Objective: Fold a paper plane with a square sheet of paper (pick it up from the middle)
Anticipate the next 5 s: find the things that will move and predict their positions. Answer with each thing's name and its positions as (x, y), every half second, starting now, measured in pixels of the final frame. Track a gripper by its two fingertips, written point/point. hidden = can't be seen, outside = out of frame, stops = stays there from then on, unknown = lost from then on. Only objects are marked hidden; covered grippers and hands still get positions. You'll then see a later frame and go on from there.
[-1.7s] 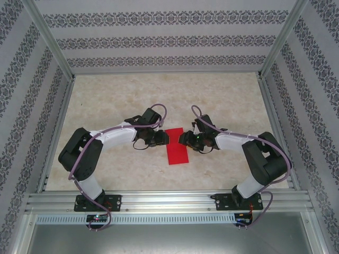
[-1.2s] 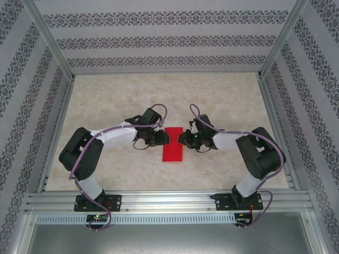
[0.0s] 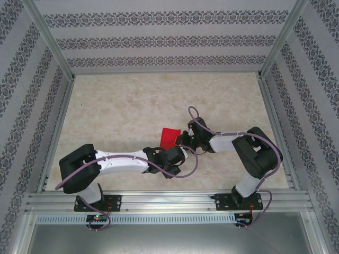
robot's left gripper: (168, 160)/(175, 170) (168, 157)/(174, 166) (170, 157)/(172, 159) (172, 158)/(172, 158) (172, 156)/(172, 156) (172, 156)/(172, 156) (169, 153)/(169, 153) (168, 151)/(168, 151) (166, 150)/(166, 150) (165, 150)/(165, 150) (163, 152)/(164, 152)
robot's right gripper: (175, 144)/(176, 144) (175, 143)/(176, 144) (175, 144)/(176, 145) (176, 142)/(179, 144) (179, 134)/(180, 135) (174, 135)/(174, 136) (175, 139)/(175, 139) stops

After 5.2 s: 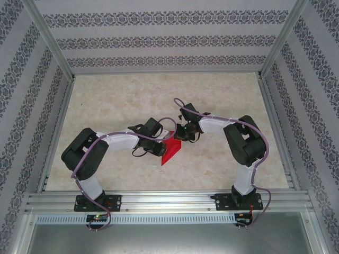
robot's right gripper: (175, 139)/(176, 139) (174, 139)/(175, 139) (174, 138)/(175, 139) (174, 138)/(176, 139) (175, 144)/(176, 144) (167, 149)/(167, 149) (178, 137)/(179, 137) (175, 139)/(176, 139) stops

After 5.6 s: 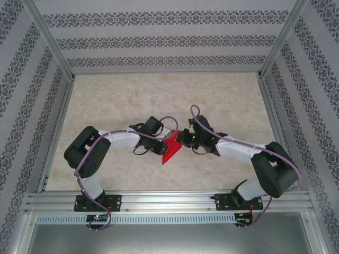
robot's right gripper: (176, 139)/(177, 139) (169, 149)/(170, 149) (170, 151)/(170, 151) (175, 143)/(176, 144) (177, 146)/(177, 147) (179, 142)/(180, 143) (179, 141)/(180, 141) (167, 155)/(168, 156) (165, 156)/(165, 157) (162, 156)/(162, 156) (161, 159)/(162, 159)

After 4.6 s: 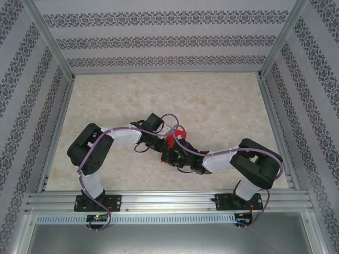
robot's left gripper: (166, 149)/(166, 149) (166, 149)/(166, 149) (166, 149)/(166, 149) (166, 149)/(166, 149) (166, 149)/(166, 149) (161, 145)/(165, 147) (161, 150)/(163, 150) (165, 158)/(166, 159) (164, 158)/(165, 158) (163, 157)/(164, 157) (163, 154)/(165, 155)
robot's right gripper: (161, 157)/(162, 158) (161, 159)/(162, 159) (159, 160)/(159, 161) (166, 153)/(167, 153) (169, 150)/(170, 151) (169, 151)/(170, 152) (169, 151)/(170, 151) (168, 149)/(170, 150) (167, 147)/(169, 148) (171, 148)/(171, 148) (171, 148)/(171, 148)

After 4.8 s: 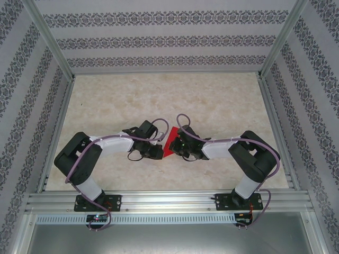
robot's left gripper: (161, 157)/(162, 158) (167, 155)/(169, 155) (162, 158)/(164, 158) (155, 159)/(156, 159) (161, 154)/(163, 153) (166, 151)/(168, 150) (165, 152)/(166, 152) (167, 153)/(168, 153) (166, 156)/(167, 156) stops

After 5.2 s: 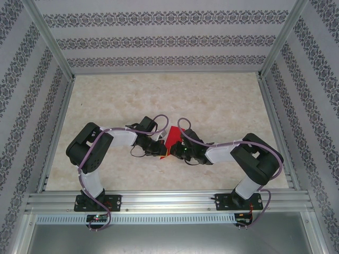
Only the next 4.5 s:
robot's left gripper: (166, 156)/(166, 156) (166, 155)/(166, 155) (166, 155)/(166, 155) (166, 155)/(166, 155) (166, 155)/(166, 155) (170, 148)/(171, 147) (171, 152)/(173, 151) (170, 154)/(171, 154) (166, 157)/(167, 157) (158, 161)/(159, 161)
robot's right gripper: (171, 152)/(171, 152) (177, 146)/(178, 146) (183, 142)/(184, 143) (178, 139)/(180, 140) (175, 147)/(176, 148) (174, 147)/(175, 147) stops

